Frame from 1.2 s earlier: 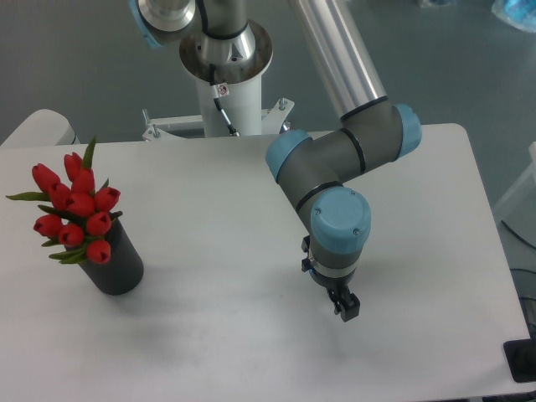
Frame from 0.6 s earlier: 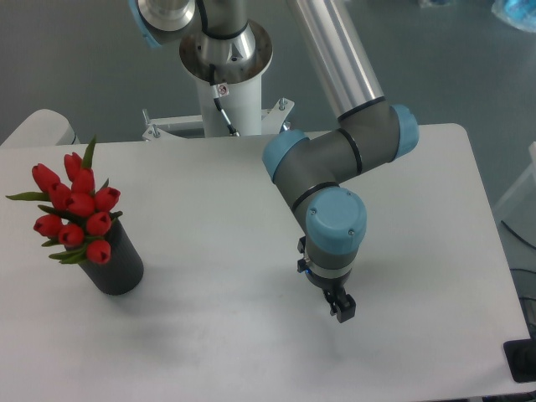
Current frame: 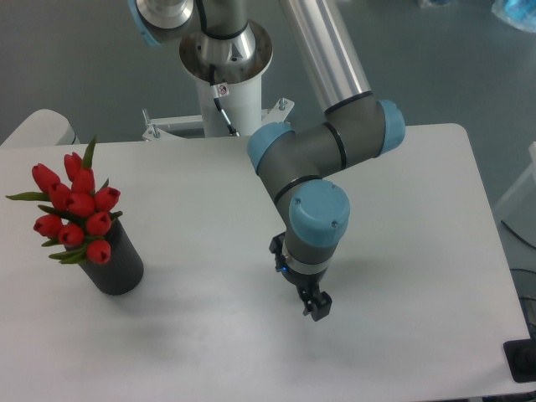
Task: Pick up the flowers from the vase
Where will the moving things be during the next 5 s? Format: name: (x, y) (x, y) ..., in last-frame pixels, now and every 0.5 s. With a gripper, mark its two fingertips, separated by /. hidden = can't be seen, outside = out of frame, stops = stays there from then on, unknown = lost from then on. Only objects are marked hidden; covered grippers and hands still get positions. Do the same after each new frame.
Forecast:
red tulip bouquet: (81, 219) (81, 219) (81, 219) (81, 219) (81, 219) (81, 219) (81, 219) (81, 219) (75, 216) (67, 212) (65, 208)
gripper: (307, 309)/(282, 270) (280, 301)/(254, 261) (251, 282)/(226, 242) (206, 258)/(182, 217) (168, 246)/(145, 203) (145, 242)/(123, 197) (124, 241)/(104, 194) (102, 243)/(85, 195) (88, 243)/(72, 194) (73, 235)/(64, 207) (68, 223)/(66, 218)

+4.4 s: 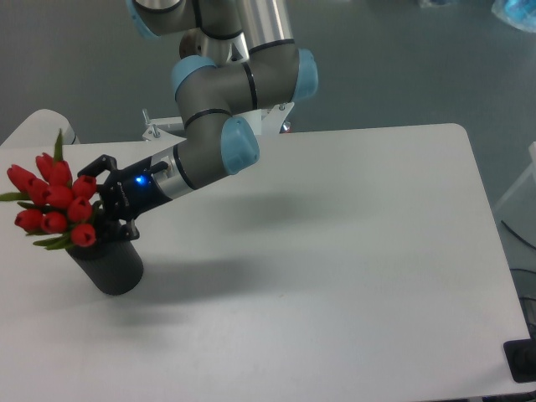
red tulip bouquet: (67, 212) (65, 209) (66, 204) (70, 196) (78, 189) (98, 183) (135, 175) (182, 199) (228, 233) (265, 268) (285, 287)
gripper: (74, 237)/(64, 204) (68, 223)/(66, 218) (69, 217)/(67, 212) (70, 210)/(68, 205) (73, 206)/(71, 201) (94, 202)/(91, 197) (127, 199)/(123, 193) (171, 206)/(168, 201) (231, 257)/(227, 254) (274, 278)/(274, 278) (299, 278)/(299, 278)

